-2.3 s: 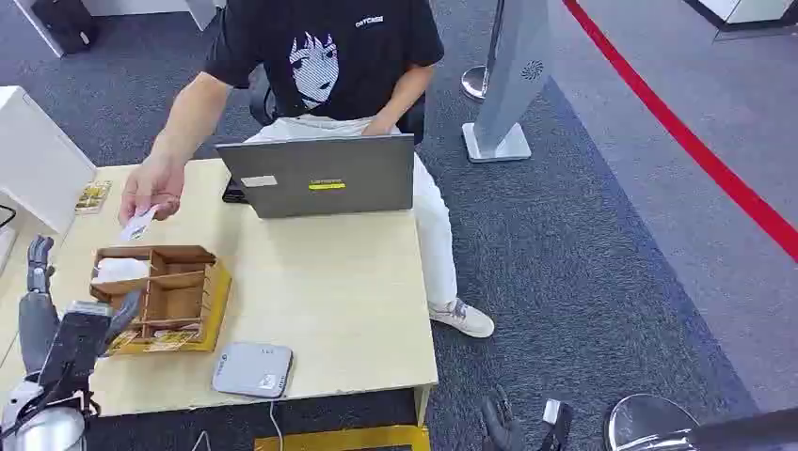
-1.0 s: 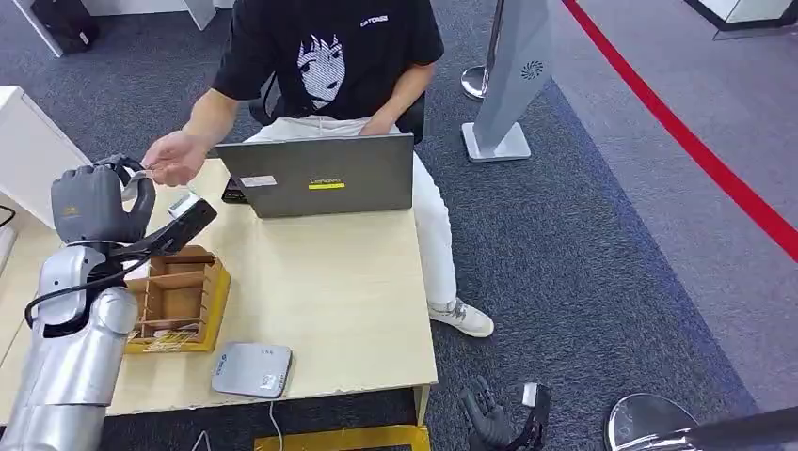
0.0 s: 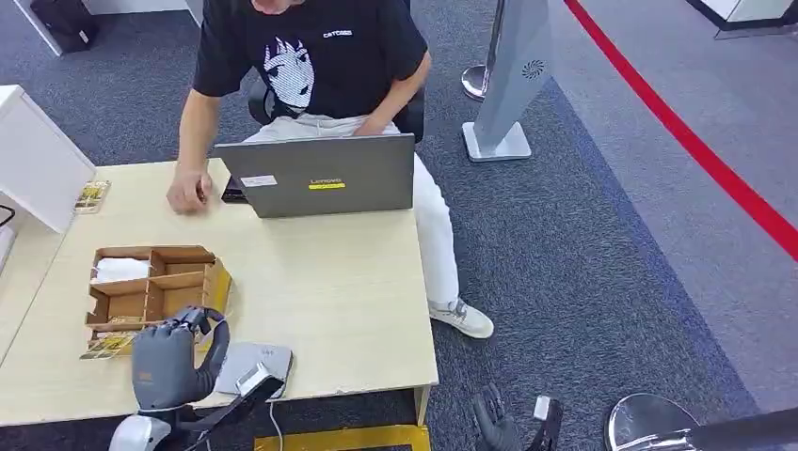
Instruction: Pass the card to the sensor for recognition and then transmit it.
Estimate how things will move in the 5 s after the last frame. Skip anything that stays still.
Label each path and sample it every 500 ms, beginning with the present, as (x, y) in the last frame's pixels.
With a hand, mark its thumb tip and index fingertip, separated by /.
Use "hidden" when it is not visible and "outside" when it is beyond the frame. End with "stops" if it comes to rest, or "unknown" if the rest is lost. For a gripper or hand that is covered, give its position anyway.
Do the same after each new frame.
white ID card: (204, 331) (213, 339) (221, 346) (208, 322) (164, 249) (142, 202) (149, 188) (142, 191) (134, 200) stops
left robot hand: (222, 324)/(211, 311) (228, 329)/(217, 317) (233, 334)/(224, 322) (222, 311)/(212, 299) (178, 243)/(167, 231) (147, 202)/(137, 188) (161, 224)/(134, 182) (209, 293)/(192, 227) (234, 341)/(236, 272) (232, 359)/(242, 293) (209, 368)/(214, 301)
right robot hand: (476, 399)/(490, 385) (476, 399)/(490, 385) (475, 399)/(490, 386) (473, 397)/(487, 384) (465, 392)/(479, 378) (458, 390)/(473, 374) (460, 390)/(474, 374) (464, 394)/(480, 377) (468, 396)/(484, 381) stops
human hand on the left: (203, 203)/(193, 209) (214, 192)/(206, 207) (224, 181)/(219, 205) (227, 179)/(222, 205) (186, 185)/(192, 206) (137, 189)/(154, 207) (147, 183)/(144, 192) (145, 189)/(124, 186) (140, 197)/(115, 191) (138, 196)/(116, 193) (141, 198)/(120, 201)

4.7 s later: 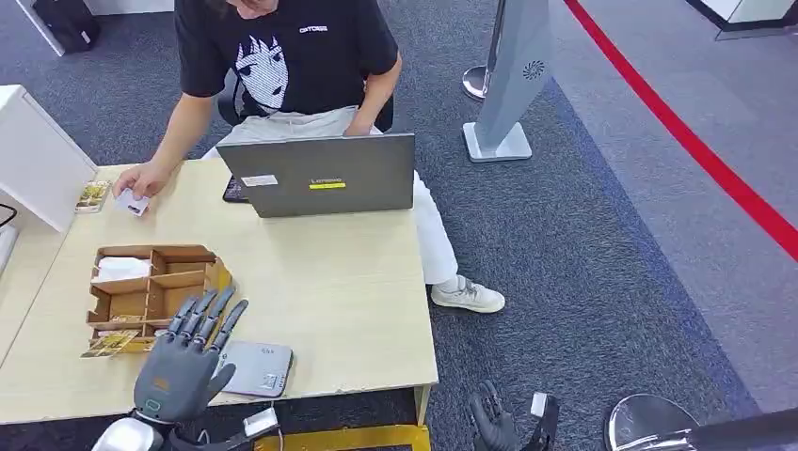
white ID card: (132, 202) (139, 206) (146, 211) (150, 213) stops
yellow printed card: (110, 344) hidden hidden hidden hidden hidden (117, 267) (98, 241) (52, 190) (77, 153) (87, 183)
left robot hand: (232, 366)/(244, 301) (193, 369)/(195, 301) (155, 371)/(145, 301) (162, 370)/(152, 301) (163, 359)/(157, 308) (138, 327)/(133, 293) (113, 295)/(109, 278) (77, 257)/(73, 246) (35, 220)/(19, 197) (56, 245)/(1, 182) outside
human hand on the left: (137, 196)/(116, 194) (144, 199)/(123, 206) (151, 203)/(130, 218) (147, 207)/(132, 213) (153, 208)/(140, 219) (146, 198)/(135, 209) (139, 188)/(130, 200) (93, 192)/(99, 200) (48, 178)/(55, 194) (68, 142)/(69, 157) (86, 177)/(79, 184)

